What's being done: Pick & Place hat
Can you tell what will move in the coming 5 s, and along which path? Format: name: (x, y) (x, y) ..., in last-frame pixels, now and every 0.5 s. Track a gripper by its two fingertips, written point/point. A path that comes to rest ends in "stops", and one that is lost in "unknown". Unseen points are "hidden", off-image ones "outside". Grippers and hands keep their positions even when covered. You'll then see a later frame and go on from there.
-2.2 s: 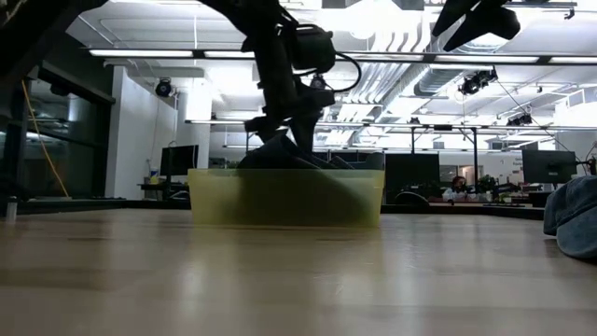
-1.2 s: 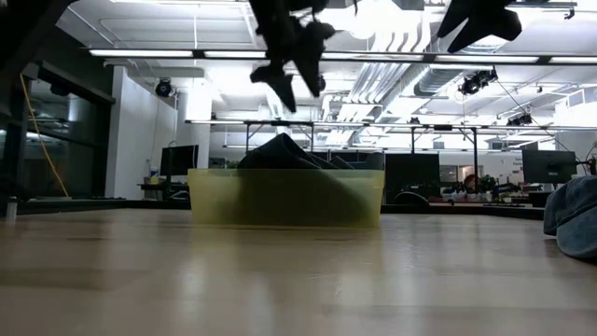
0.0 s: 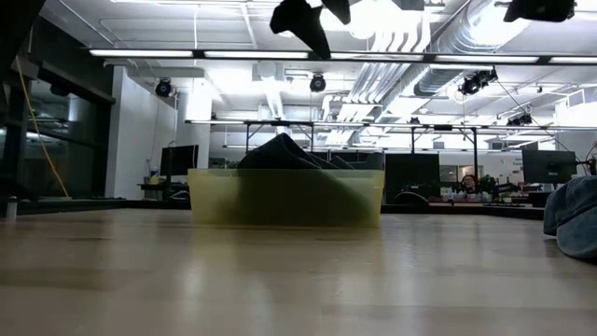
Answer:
robot's left gripper: (328, 54)/(345, 30) (343, 50)/(360, 20) (344, 43)/(361, 10) (343, 42)/(361, 8) (344, 38)/(361, 1) (343, 38)/(361, 2) (345, 44)/(364, 7) (344, 46)/(364, 12) stops
robot's right gripper: outside/(506, 23) outside/(559, 24) outside outside outside outside outside outside outside outside outside

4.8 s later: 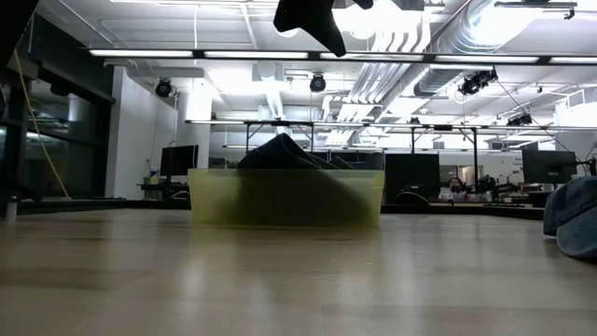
blue denim cap: (580, 217) (581, 216) (578, 207) (570, 184) (552, 159) (518, 130) (495, 113) (478, 104) (462, 94) (438, 86) (409, 79)
robot's left gripper: (343, 47)/(365, 12) (343, 47)/(365, 12) (342, 50)/(365, 18) (342, 47)/(364, 12) (352, 41)/(375, 2) (326, 68)/(348, 41) (296, 66)/(313, 48) outside (355, 51)/(365, 7) (319, 79)/(331, 44) (310, 72)/(317, 40)
robot's right gripper: outside outside outside outside outside (526, 57)/(526, 56) (466, 34)/(466, 34) (454, 34)/(454, 33) (456, 35)/(456, 35) (428, 38)/(428, 37) (386, 23)/(385, 22)

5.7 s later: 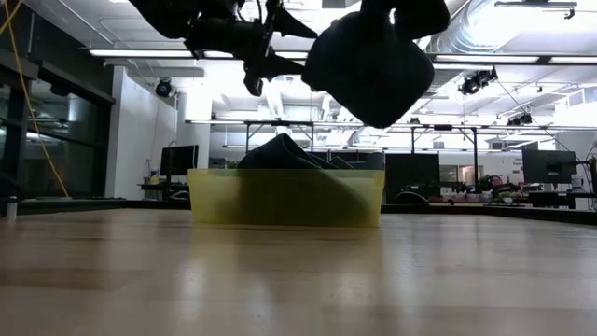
blue denim cap: (369, 68) (365, 67) (357, 67) (348, 69) (340, 72) (340, 77) (338, 77) (335, 72) (332, 63) (333, 64) (335, 69)
robot's left gripper: (310, 64)/(317, 37) (313, 60)/(317, 36) (314, 60)/(318, 35) (310, 56)/(318, 29) (303, 58)/(314, 31) (315, 78)/(324, 52) (322, 75)/(329, 49) (322, 73)/(328, 47) (323, 68)/(327, 52) (321, 70)/(321, 70) (322, 72)/(322, 72)
robot's right gripper: (366, 19)/(366, 18) (360, 17)/(359, 16) (341, 13)/(340, 12) (330, 19)/(329, 17) (336, 28)/(335, 27) (330, 31)/(330, 29) (325, 31)/(324, 29) (313, 29)/(312, 27) (298, 27)/(297, 25) (298, 28)/(296, 23) (301, 15)/outside

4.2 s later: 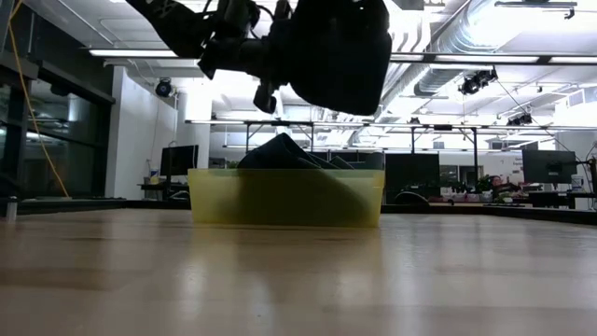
blue denim cap: (332, 60) (333, 67) (336, 71) (325, 60) (309, 31) (302, 12) (305, 8) (308, 7) (307, 8) (303, 8) (299, 8)
robot's left gripper: (324, 64)/(325, 59) (321, 71)/(321, 71) (322, 76)/(322, 76) (313, 70)/(313, 70) (301, 23)/(301, 23) (291, 4)/(291, 4) outside outside outside outside (300, 7)/(300, 7)
robot's right gripper: (296, 29)/(295, 28) (301, 27)/(297, 16) outside outside outside/(389, 6) (376, 2)/(382, 29) (375, 23)/(378, 52) (354, 27)/(355, 54) (349, 16)/(347, 43) (347, 25)/(347, 33) (347, 30)/(347, 30)

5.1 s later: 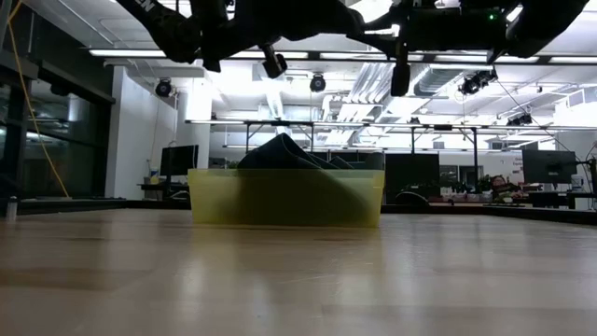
blue denim cap: (298, 8) (303, 9) (319, 11) (348, 16) (366, 27) (357, 56) (311, 75) (281, 108) (284, 134) (288, 150) (291, 165)
robot's left gripper: (300, 7)/(300, 6) (303, 18)/outside (296, 29)/outside (292, 33)/(281, 6) (281, 3)/outside (261, 21)/(259, 2) (231, 45)/(231, 26) (217, 59)/(219, 40) (198, 97)/(204, 81) (187, 88)/(189, 67) (180, 86)/(178, 63)
robot's right gripper: (347, 29)/(347, 30) (354, 22)/(354, 22) (375, 17)/(375, 18) (407, 13)/(407, 14) (429, 24)/(429, 24) (419, 44)/(419, 45) (371, 58)/(371, 59) (339, 86)/(339, 87) (343, 114)/(344, 115) (351, 136)/(351, 136) (334, 160)/(335, 161)

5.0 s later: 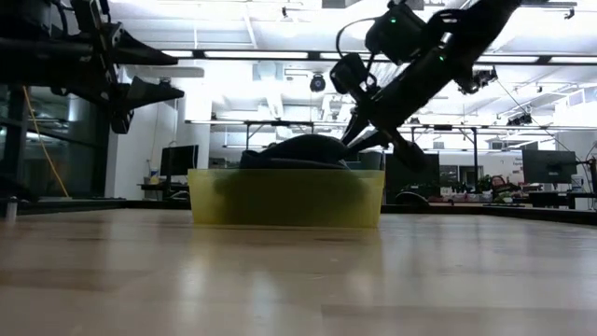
blue denim cap: (291, 165) (299, 167) (308, 169) (316, 171) (316, 168) stops
translucent yellow bin: (286, 198) (295, 198) (304, 198) (312, 199) stops
dark cap: (298, 192) (304, 192) (311, 191) (318, 190) stops
robot's left gripper: (180, 86)/(178, 63) (179, 64)/(173, 39) (179, 61)/(172, 36) (178, 61)/(171, 36) (178, 60)/(170, 35) (177, 59)/(170, 34) (173, 68)/(165, 43) (167, 78)/(162, 56) (167, 87)/(166, 72) (168, 91)/(167, 78) (170, 78)/(165, 65)
robot's right gripper: (334, 160)/(335, 161) (352, 171)/(353, 171) (362, 179)/(370, 183) (363, 168)/(380, 179) (365, 142)/(380, 154) (373, 135)/(388, 146) (383, 87)/(391, 97) (429, 56)/(429, 56) (450, 53)/(450, 53) (467, 49)/(467, 49) (466, 70)/(466, 70)

